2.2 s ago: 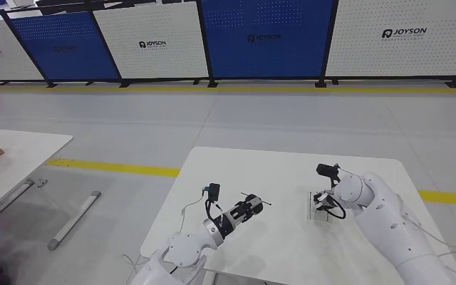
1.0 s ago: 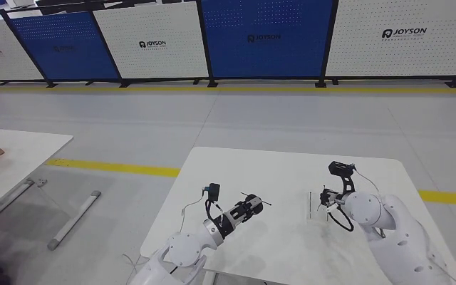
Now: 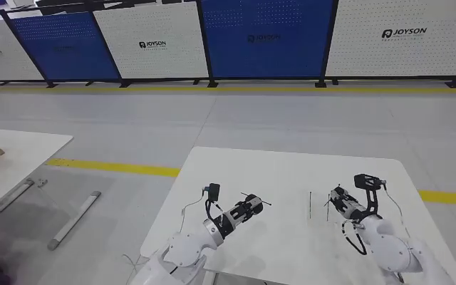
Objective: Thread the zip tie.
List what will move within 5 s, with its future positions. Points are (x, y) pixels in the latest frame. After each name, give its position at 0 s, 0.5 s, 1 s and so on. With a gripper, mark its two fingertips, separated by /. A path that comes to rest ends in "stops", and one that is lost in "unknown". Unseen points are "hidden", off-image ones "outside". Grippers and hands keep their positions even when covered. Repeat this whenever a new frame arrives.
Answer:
black zip tie: (256, 199) (256, 199) (259, 198) (261, 196) (264, 195) (264, 195) (264, 195) (268, 197) stops
black zip tie: (332, 195) (332, 195) (335, 196) (339, 198) (343, 199) (337, 201) (331, 204) stops
robot's left gripper: (261, 198)/(261, 197) (261, 198)/(261, 197) (261, 198)/(261, 197) (261, 195)/(261, 195) (268, 193)/(268, 193) (268, 193)/(268, 193) (268, 193)/(268, 193) (268, 193)/(268, 193) (270, 196)/(270, 196) stops
robot's right gripper: (331, 191)/(331, 191) (331, 191)/(331, 191) (340, 194)/(340, 194) (341, 192)/(341, 192) (343, 193)/(344, 193) (343, 193)/(344, 193) (330, 198)/(330, 198) stops

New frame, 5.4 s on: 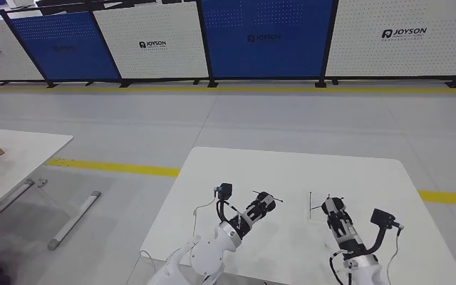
black zip tie: (327, 204) (320, 202) (320, 202) (320, 202) (320, 202) (318, 200) (314, 197) (300, 192) (300, 194) (298, 195) (296, 195)
robot's right gripper: (326, 198)/(327, 198) (320, 196)/(320, 196) (320, 196)/(320, 196) (320, 196)/(320, 196) (320, 196)/(320, 196) (324, 192)/(324, 192) (320, 192)/(320, 192) (301, 186)/(301, 187) (301, 190)/(301, 191) (302, 191)/(302, 191) (296, 189)/(296, 189)

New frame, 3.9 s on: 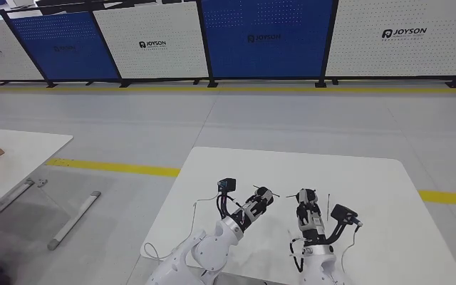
robot's right gripper: (302, 188)/(302, 188) (300, 192)/(300, 192) (298, 189)/(298, 189) (296, 189)/(297, 189) (296, 188)/(297, 188) (296, 188)/(297, 188) (295, 188)/(295, 188) stops

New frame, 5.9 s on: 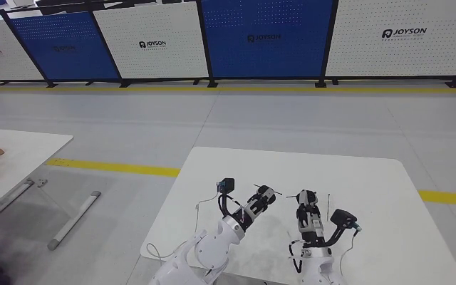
black zip tie: (301, 195) (300, 193) (298, 191) (293, 191) stops
robot's right gripper: (302, 190)/(303, 190) (299, 187)/(299, 187) (298, 186)/(299, 186) (294, 186)/(294, 186) (291, 187)/(291, 187) (296, 185)/(296, 186) (291, 186)/(291, 186) (293, 185)/(294, 185) (291, 186)/(291, 186) stops

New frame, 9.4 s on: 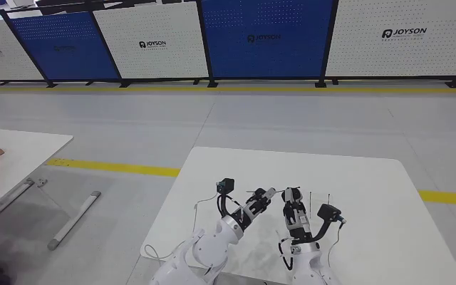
robot's left gripper: (267, 192)/(275, 188) (271, 190)/(271, 190) (273, 190)/(274, 190) (273, 190)/(273, 190) (275, 191)/(275, 190) (269, 190)/(278, 187) (271, 187)/(272, 186) (268, 187)/(273, 185) (270, 186)/(270, 186) (272, 188)/(272, 188) (267, 181)/(268, 181)
robot's right gripper: (287, 187)/(287, 187) (287, 187)/(287, 187) (285, 187)/(285, 187) (286, 188)/(286, 188) (285, 188)/(285, 188) (287, 187)/(287, 187) (290, 186)/(290, 186) (291, 187)/(291, 187) (290, 186)/(290, 186) (287, 187)/(287, 187) (288, 188)/(304, 196)

